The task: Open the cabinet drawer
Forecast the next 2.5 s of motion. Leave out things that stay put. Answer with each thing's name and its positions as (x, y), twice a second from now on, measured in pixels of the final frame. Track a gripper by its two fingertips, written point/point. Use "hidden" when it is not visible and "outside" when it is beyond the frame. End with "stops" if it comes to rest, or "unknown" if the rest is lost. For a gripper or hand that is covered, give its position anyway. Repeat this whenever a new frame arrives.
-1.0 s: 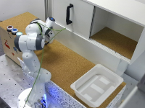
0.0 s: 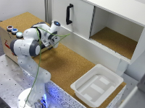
wooden drawer with black handle: (36, 42) (39, 44) (43, 47) stops
gripper: (50, 45)/(49, 43) (54, 47)/(53, 45) (57, 50)/(56, 48) (58, 52)/(56, 48) (57, 46)/(52, 42) (52, 39)/(46, 35)

